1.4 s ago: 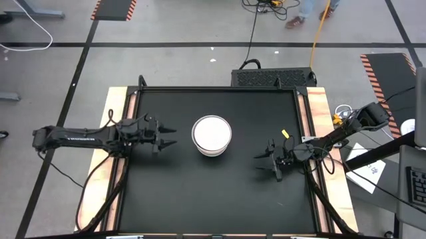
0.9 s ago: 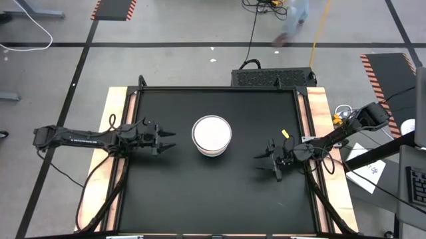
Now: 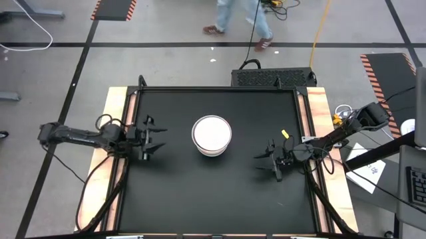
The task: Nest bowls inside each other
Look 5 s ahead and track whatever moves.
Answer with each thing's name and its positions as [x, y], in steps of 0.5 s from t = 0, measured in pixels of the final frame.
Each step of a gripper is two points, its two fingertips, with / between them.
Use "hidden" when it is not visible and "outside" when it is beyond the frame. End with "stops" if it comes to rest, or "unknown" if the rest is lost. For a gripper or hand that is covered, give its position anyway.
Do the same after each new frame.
left gripper: [168, 129]/[166, 143] [169, 132]/[168, 144] [170, 134]/[170, 146] [171, 136]/[172, 147] [172, 137]/[172, 149] [172, 138]/[172, 150] [172, 138]/[171, 150] [172, 137]/[171, 150] [172, 137]/[171, 149] [172, 136]/[171, 148] [171, 131]/[171, 143]
right gripper: [253, 157]/[255, 168] [252, 158]/[254, 168] [252, 158]/[253, 168] [251, 158]/[252, 167] [252, 156]/[254, 161] [255, 153]/[256, 156] [260, 149]/[260, 151] [264, 145]/[264, 148] [265, 143]/[266, 146] [267, 143]/[267, 146] [269, 142]/[269, 145]

